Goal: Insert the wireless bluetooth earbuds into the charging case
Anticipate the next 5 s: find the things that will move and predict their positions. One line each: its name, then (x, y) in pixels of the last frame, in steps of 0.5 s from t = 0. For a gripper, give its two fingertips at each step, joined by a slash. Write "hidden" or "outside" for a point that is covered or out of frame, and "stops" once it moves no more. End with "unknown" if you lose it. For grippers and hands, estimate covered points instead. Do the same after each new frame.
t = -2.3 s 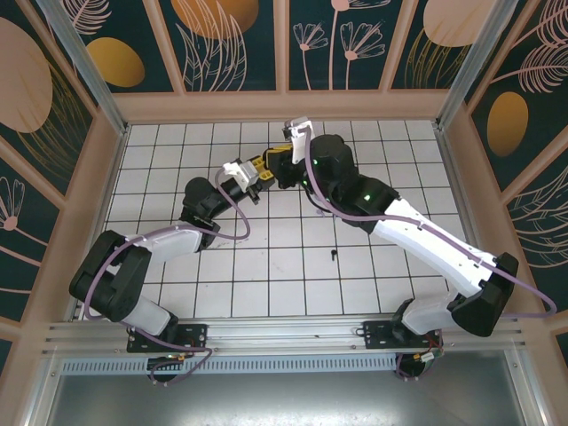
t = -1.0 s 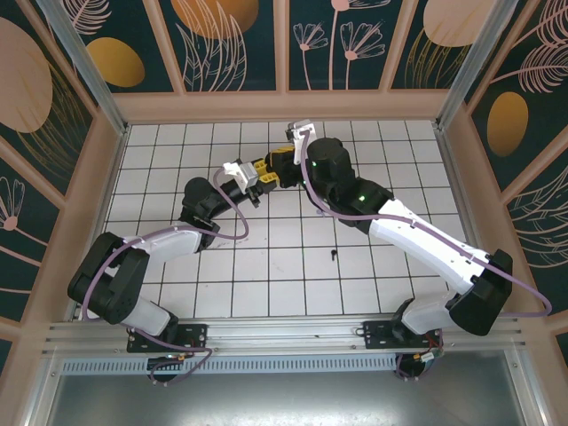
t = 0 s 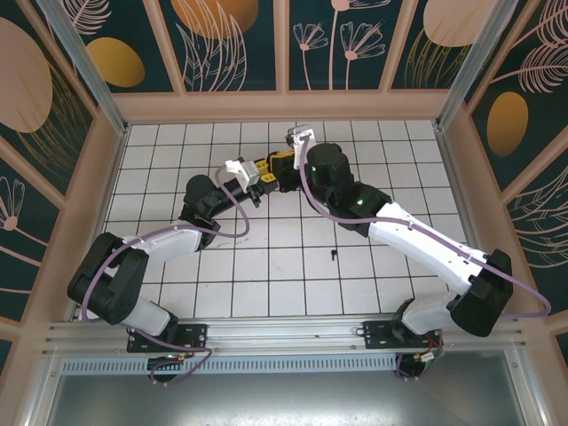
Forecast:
robot's right gripper: (275, 158)/(277, 157) (270, 161)/(275, 159) (281, 149)/(305, 145) (322, 197)/(343, 203) (334, 242)/(348, 247) (331, 247)/(342, 251) (328, 249)/(337, 251) (329, 250)/(338, 252) (331, 250)/(335, 251) (318, 211)/(322, 212) (305, 137)/(310, 139)

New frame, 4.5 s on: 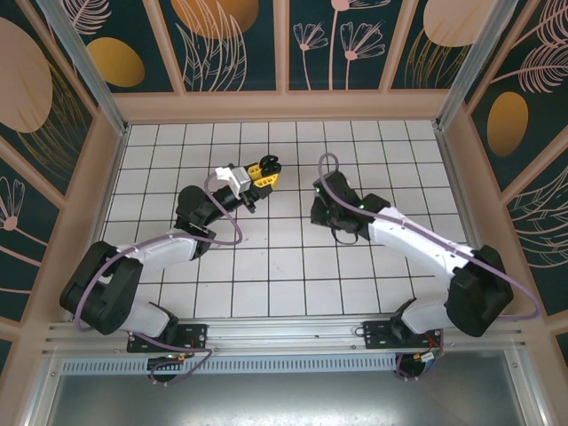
robot's right gripper: (318, 212)/(322, 213) (306, 138)/(310, 139) (280, 147)/(285, 147) (275, 153)/(280, 153) (273, 155)/(278, 155) (273, 153)/(277, 154) (273, 157)/(278, 157) (271, 161)/(279, 161) (264, 152)/(284, 153) (277, 138)/(296, 140) (273, 140)/(275, 140)

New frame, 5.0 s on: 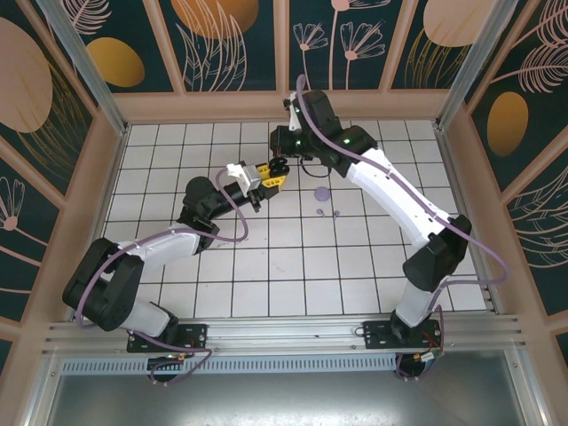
black charging case: (279, 167) (281, 175) (283, 182) (268, 191) (249, 201) (237, 206) (234, 208) stops
robot's left gripper: (281, 170)/(284, 176) (283, 168)/(287, 173) (284, 183)/(288, 185) (261, 206)/(264, 206) (243, 210)/(247, 208) (240, 214)/(244, 212) (234, 212)/(241, 209) (226, 212)/(237, 209) (215, 193)/(228, 191) (195, 156)/(222, 151) (180, 150)/(209, 142)
robot's right gripper: (273, 141)/(274, 141) (319, 158)/(323, 159) (337, 198)/(344, 200) (337, 200)/(344, 202) (335, 199)/(345, 202) (333, 197)/(345, 202) (335, 195)/(347, 200) (334, 195)/(347, 200) (332, 190)/(346, 195) (325, 187)/(343, 192) (320, 183)/(341, 187)

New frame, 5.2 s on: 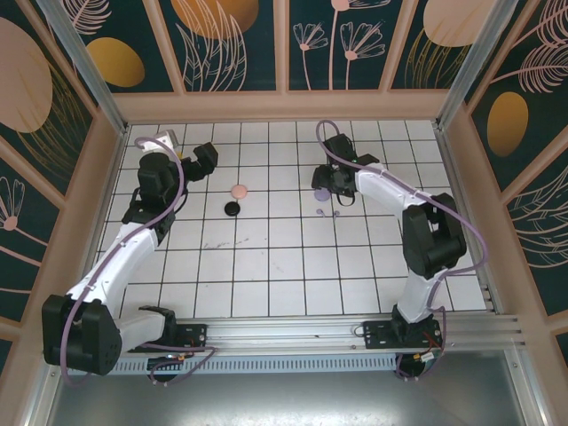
purple charging case: (322, 193) (322, 193) (322, 193) (322, 193) (321, 192) (321, 191) (313, 186) (296, 177) (282, 170) stops
robot's left gripper: (181, 154)/(208, 145) (178, 155)/(204, 143) (184, 155)/(209, 143) (190, 155)/(214, 144) (195, 155)/(218, 144) (210, 161)/(230, 153) (248, 175)/(263, 173) (267, 177)/(277, 179) (271, 178)/(278, 179) (275, 172)/(280, 173) (277, 170)/(281, 170)
robot's right gripper: (320, 183)/(340, 187) (319, 188)/(338, 195) (313, 183)/(330, 192) (315, 189)/(332, 197) (315, 191)/(331, 199) (317, 193)/(329, 198) (304, 170)/(315, 177) (280, 167)/(290, 176) (276, 163)/(286, 173) (274, 164)/(284, 174) (271, 164)/(281, 174)

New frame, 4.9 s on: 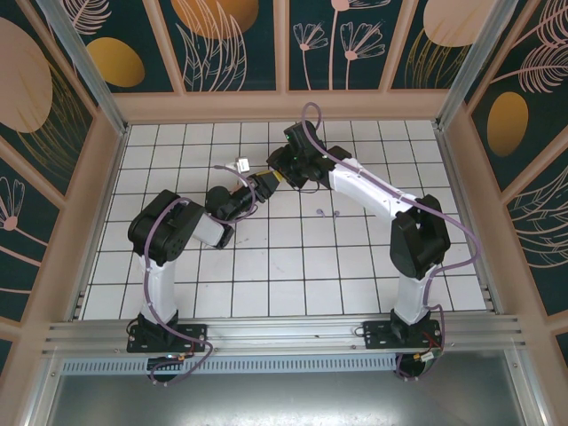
purple charging case: (280, 170) (282, 170) (283, 170) (291, 175) (296, 181) (296, 181) (296, 180) (296, 178) (296, 177) (295, 175) (303, 174)
robot's left gripper: (277, 171)/(281, 171) (278, 169)/(280, 169) (281, 170)/(283, 171) (293, 177)/(294, 179) (296, 187)/(297, 189) (294, 183)/(295, 184) (295, 181)/(296, 183) (296, 180)/(296, 183) (296, 180)/(296, 182) (295, 178)/(296, 181) (291, 166)/(297, 175)
robot's right gripper: (272, 164)/(282, 174) (272, 163)/(282, 173) (291, 140)/(306, 156) (314, 179)/(332, 181) (302, 186)/(317, 183) (302, 182)/(314, 180) (317, 186)/(327, 185) (306, 181)/(313, 180) (303, 180)/(307, 179) (301, 177)/(301, 177) (312, 168)/(313, 168)

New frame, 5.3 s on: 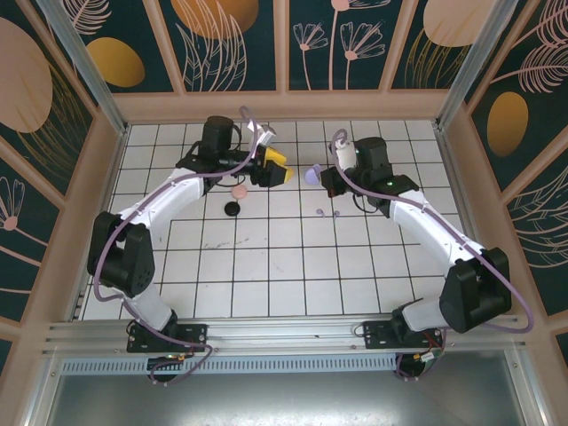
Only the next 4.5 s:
purple charging case: (313, 176) (303, 187) (296, 189) (290, 188) (290, 187) (283, 173) (272, 159) (260, 150) (248, 141) (247, 139)
robot's left gripper: (285, 160)/(292, 172) (286, 181)/(291, 191) (290, 190)/(293, 199) (292, 192)/(293, 198) (292, 192)/(293, 195) (285, 182)/(286, 185) (261, 151)/(264, 155) (250, 141)/(254, 145) stops
robot's right gripper: (322, 175)/(322, 175) (311, 186)/(312, 186) (300, 187)/(301, 187) (298, 188)/(298, 188) (299, 187)/(300, 186) (314, 184)/(328, 176) (320, 212)/(334, 209) (317, 207)/(329, 205) (315, 211)/(326, 208) (315, 212)/(324, 209)

